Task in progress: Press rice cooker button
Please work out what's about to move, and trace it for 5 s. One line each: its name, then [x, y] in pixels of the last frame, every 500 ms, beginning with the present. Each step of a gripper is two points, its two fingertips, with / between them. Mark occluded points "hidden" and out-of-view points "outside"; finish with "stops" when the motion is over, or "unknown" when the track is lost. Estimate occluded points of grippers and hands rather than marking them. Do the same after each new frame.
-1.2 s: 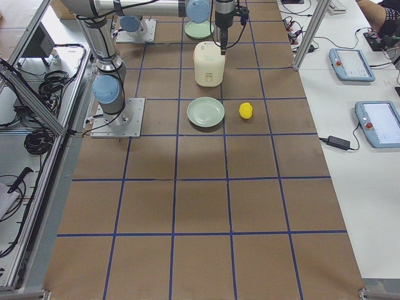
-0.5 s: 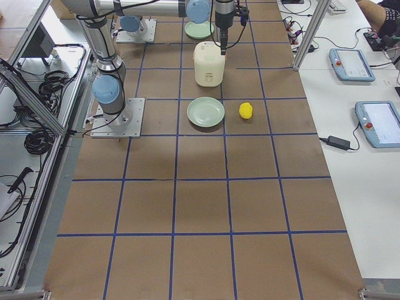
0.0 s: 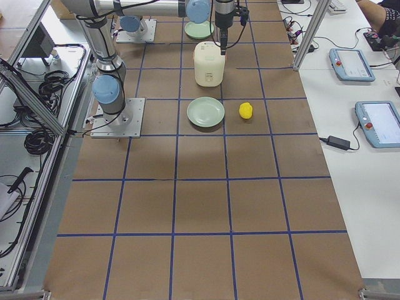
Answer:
robot gripper: [223, 54]/[223, 53] [223, 55]/[223, 53] [223, 55]/[223, 54] [218, 54]/[218, 52] [215, 53]/[215, 52] [214, 55]/[214, 53] [213, 57]/[213, 55] [212, 58]/[212, 56] [212, 59]/[212, 58] [212, 58]/[212, 57] [215, 54]/[215, 53]

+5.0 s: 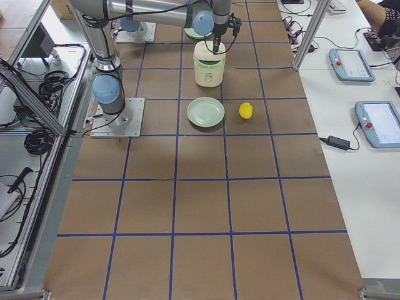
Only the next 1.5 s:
cream rice cooker: [209, 63] [210, 57] [210, 51] [210, 51]
robot gripper: [215, 54]/[215, 53] [223, 47]/[223, 46] [230, 42]/[230, 41] [230, 47]/[230, 46]

